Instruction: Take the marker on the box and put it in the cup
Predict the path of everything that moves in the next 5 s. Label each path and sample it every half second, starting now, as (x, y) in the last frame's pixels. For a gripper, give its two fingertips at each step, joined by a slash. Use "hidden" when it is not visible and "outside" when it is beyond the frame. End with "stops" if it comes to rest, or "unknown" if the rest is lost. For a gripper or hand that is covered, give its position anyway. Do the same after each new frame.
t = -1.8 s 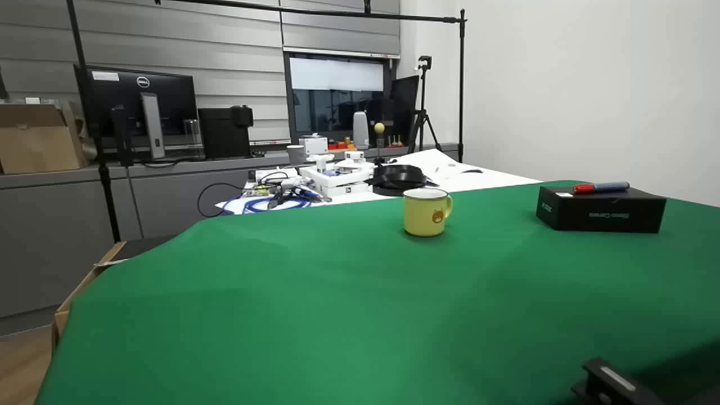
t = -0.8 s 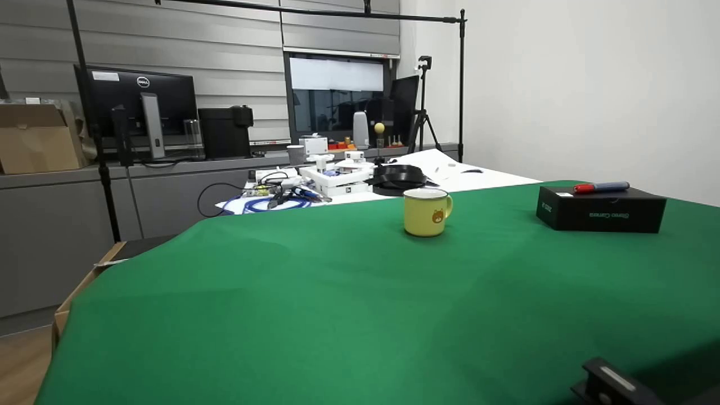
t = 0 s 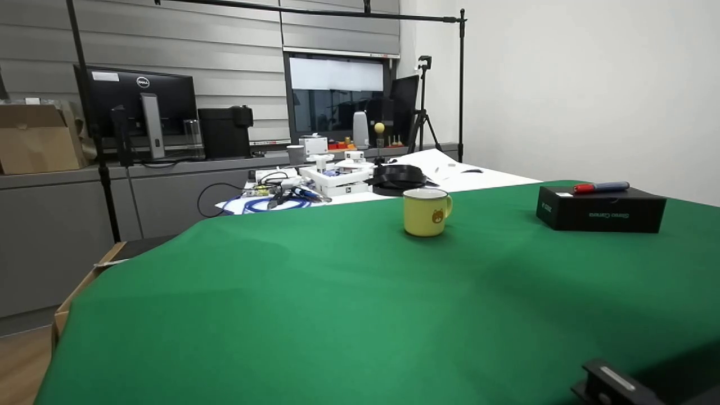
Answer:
gripper: outside outside outside (606, 27)/(557, 23) (593, 77)/(549, 76) (604, 114)/(566, 115) (592, 142)/(558, 137) (600, 157)/(560, 150) (604, 160)/(563, 153) (614, 186)/(578, 178) (604, 193)/(583, 188)

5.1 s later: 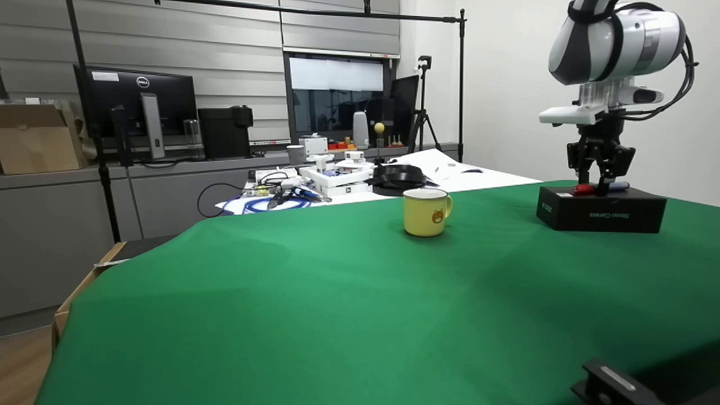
marker with red cap: (602, 187) (584, 183) (542, 170) (504, 159) (482, 153) (468, 148) (467, 148) (459, 148) (440, 149) (424, 159) (422, 180)
gripper: (602, 193)/(583, 188) (584, 188)/(576, 186) (543, 169)/(535, 167) (504, 160)/(495, 158) (475, 147)/(466, 145) (471, 151)/(462, 149) (470, 151)/(461, 149) (463, 150)/(454, 148) (440, 151)/(432, 149) (425, 160)/(417, 158) (424, 179)/(416, 177)

